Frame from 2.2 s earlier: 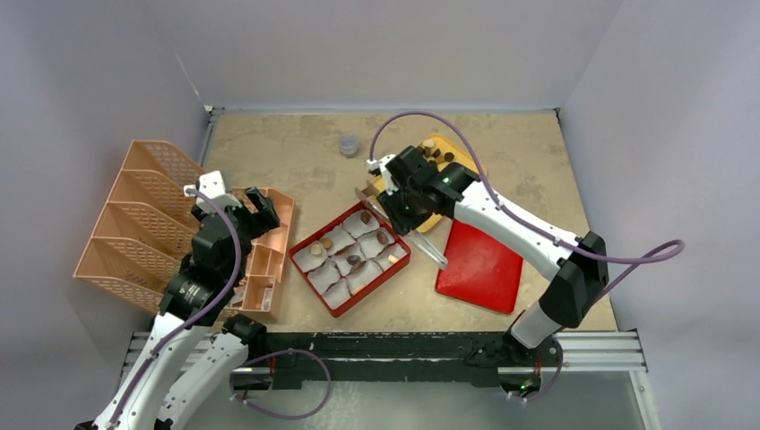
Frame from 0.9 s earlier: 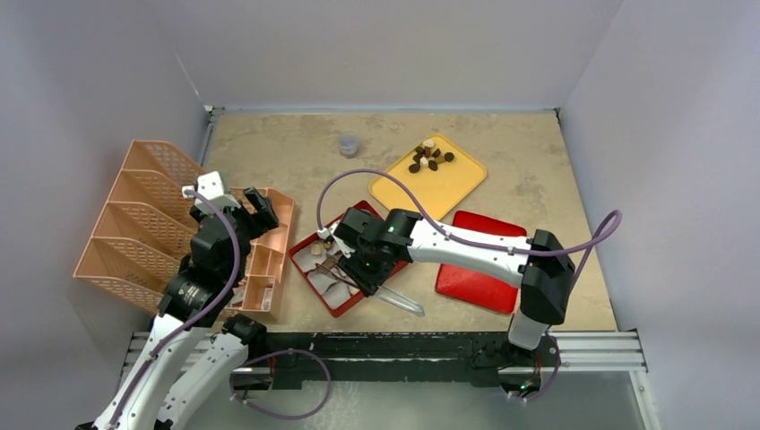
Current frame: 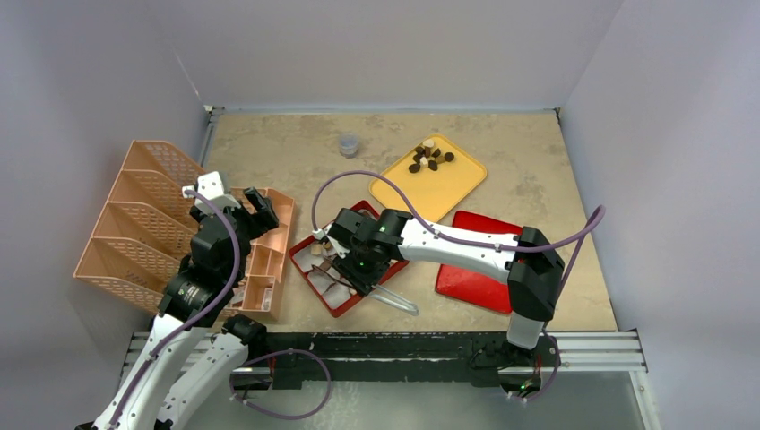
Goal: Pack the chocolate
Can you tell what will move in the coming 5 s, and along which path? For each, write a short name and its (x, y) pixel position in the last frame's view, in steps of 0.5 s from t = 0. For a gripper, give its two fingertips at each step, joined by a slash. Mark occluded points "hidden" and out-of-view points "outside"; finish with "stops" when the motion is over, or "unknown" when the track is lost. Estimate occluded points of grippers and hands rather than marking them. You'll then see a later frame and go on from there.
metal tongs: (365, 289) (363, 289) (364, 286) (379, 267) (432, 210) (447, 194) (439, 191) (435, 190) (436, 191) (437, 193) (439, 197)
robot's right gripper: (361, 293)/(369, 282) (360, 293)/(368, 282) (359, 291)/(368, 279) (371, 271)/(381, 260) (424, 210)/(437, 204) (439, 195)/(451, 191) (429, 193)/(441, 189) (426, 193)/(439, 189) (430, 194)/(442, 190) (432, 197)/(441, 195) (437, 195)/(446, 192)

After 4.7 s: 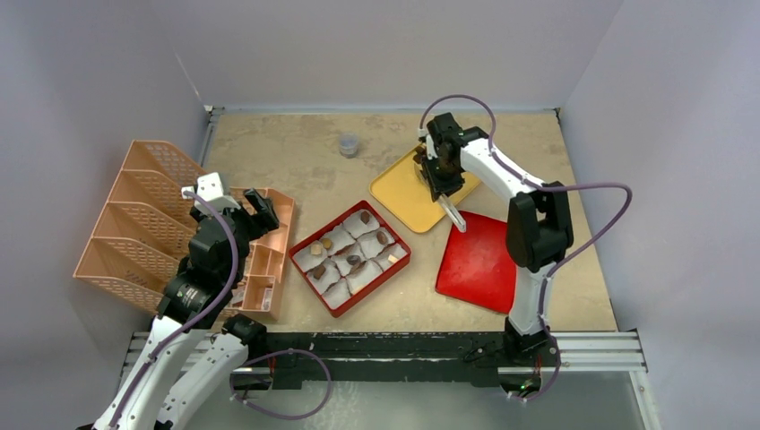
metal tongs: (439, 195) (438, 198) (413, 235) (393, 271) (385, 294) (385, 301) (384, 301) (381, 298) (387, 275) (429, 211) (476, 179)
dark round chocolate piece: (418, 160) (412, 165) (377, 206) (347, 247) (333, 275) (331, 283) (334, 293) (336, 302) stops
robot's right gripper: (435, 198)/(444, 196) (431, 197)/(440, 194) (402, 232)/(410, 226) (380, 276)/(386, 268) (378, 302)/(384, 294) (379, 305)/(384, 296) (378, 307)/(385, 299) (376, 306)/(383, 296) (377, 285)/(383, 278) (423, 204)/(432, 201) (473, 170)/(483, 170)

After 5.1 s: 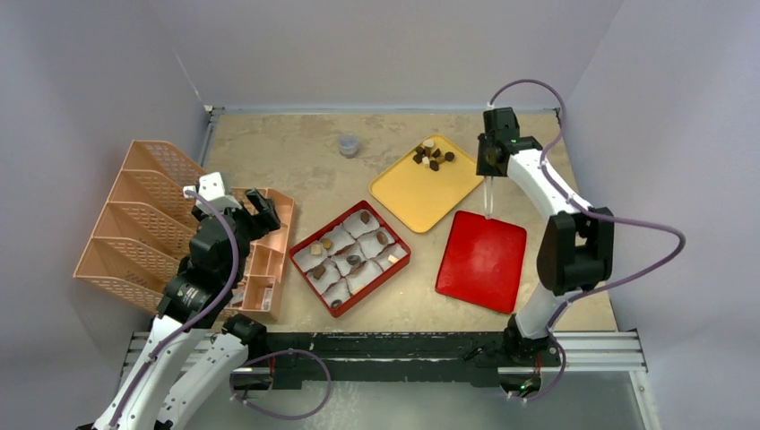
metal tongs: (488, 175) (503, 168) (512, 172) (519, 173) (512, 176) stops
robot's left gripper: (239, 207)/(271, 198) (239, 207)/(271, 198) (239, 207)/(271, 198) (238, 207)/(270, 198) (237, 207)/(269, 198) (237, 207)/(269, 198) (237, 207)/(269, 198) (237, 207)/(269, 198) (238, 207)/(270, 198) (238, 207)/(270, 198) (263, 204)/(293, 200)
robot's right gripper: (485, 171)/(494, 172) (500, 167)/(510, 168) (508, 170)/(521, 171) (509, 161)/(527, 165) (505, 173)/(519, 177) (504, 169)/(527, 175) (471, 194)/(481, 199) (453, 214)/(460, 217) (448, 221)/(454, 222) (451, 225)/(452, 225) (460, 222)/(460, 222)

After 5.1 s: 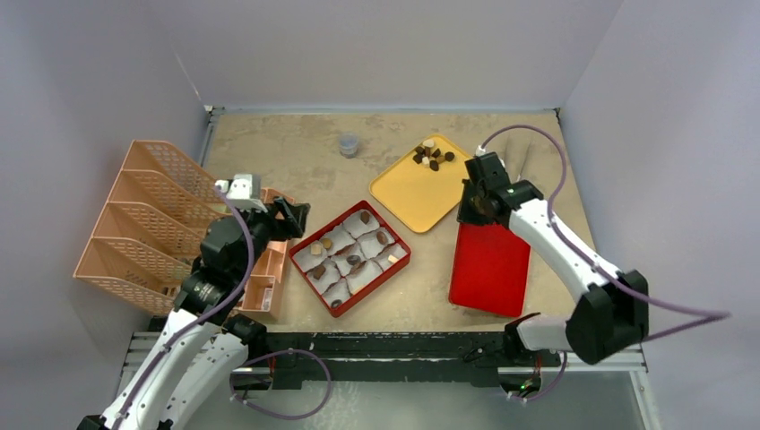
red box lid: (490, 264) (459, 230) (450, 227) (438, 198) (425, 176) (417, 167) (405, 165) (384, 147) (367, 130) (369, 149) (374, 162)
robot's left gripper: (281, 203)/(308, 204) (334, 186)/(349, 213) (369, 150)/(380, 185) (366, 148)/(380, 166) (373, 161)/(386, 178) (388, 172)/(402, 185) (393, 173)/(396, 176) (364, 156)/(368, 158) (339, 150)/(343, 153) (345, 163)/(349, 167) (349, 170)/(352, 174)
robot's right gripper: (461, 219)/(461, 219) (451, 200)/(451, 200) (445, 202)/(445, 202) (441, 166)/(441, 166) (429, 145)/(429, 145) (422, 131)/(422, 131) (413, 135)/(413, 135) (410, 130)/(425, 135) (413, 107)/(433, 122) (394, 105)/(412, 125) (398, 127)/(413, 152)

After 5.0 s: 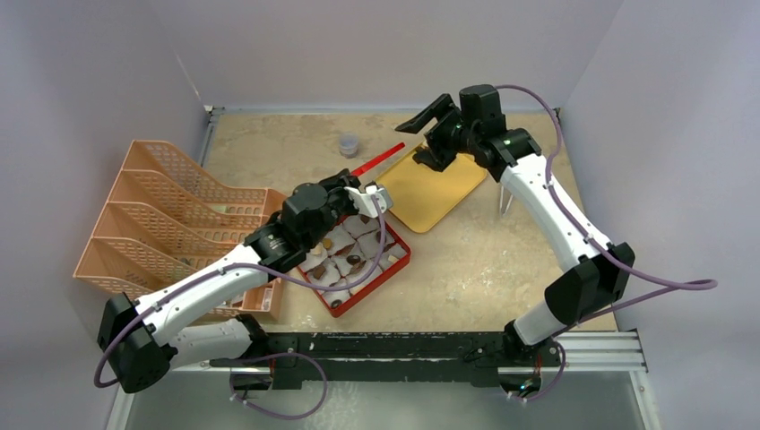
red box lid: (374, 163) (380, 165) (366, 168) (341, 172) (343, 172) (355, 189) (344, 207) (337, 230) (339, 246) (345, 252) (347, 253)
robot's left gripper: (349, 170)/(352, 174) (360, 173)/(362, 177) (359, 170)/(361, 174) (352, 179)/(358, 188) (330, 192)/(352, 207) (325, 188)/(351, 191) (277, 175)/(298, 165) (272, 202)/(294, 193) (276, 219)/(297, 213) (278, 227)/(298, 222) (283, 234)/(303, 229)
robot's right gripper: (399, 128)/(415, 153) (398, 133)/(409, 154) (393, 139)/(402, 156) (387, 156)/(388, 159) (389, 161)/(390, 162) (395, 172)/(396, 174) (384, 192)/(385, 193) (373, 217)/(374, 218) (381, 231)/(383, 232) (388, 241)/(389, 242) (392, 242)/(393, 243)

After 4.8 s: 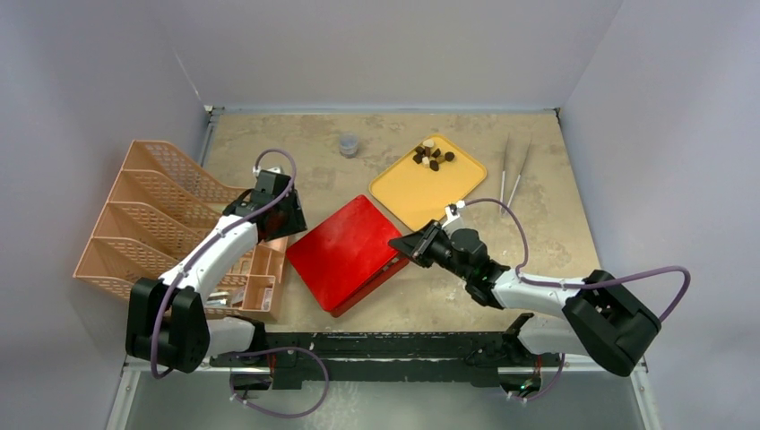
robot's left gripper: (283, 233)/(302, 228) (287, 236)/(304, 231) (291, 238)/(305, 234) (293, 237)/(306, 233) (293, 237)/(306, 233) (292, 229)/(305, 225) (300, 221)/(303, 220) (304, 235)/(306, 235) (310, 219)/(312, 219) (310, 243)/(311, 242) (318, 203)/(319, 203)
robot's right gripper: (390, 241)/(392, 242) (392, 242)/(394, 243) (397, 241)/(408, 250) (398, 233)/(416, 240) (404, 247)/(416, 249) (403, 241)/(421, 244) (385, 198)/(385, 198) (360, 202)/(360, 202) (363, 195)/(363, 195) (361, 198)/(361, 198) (364, 181)/(364, 181)

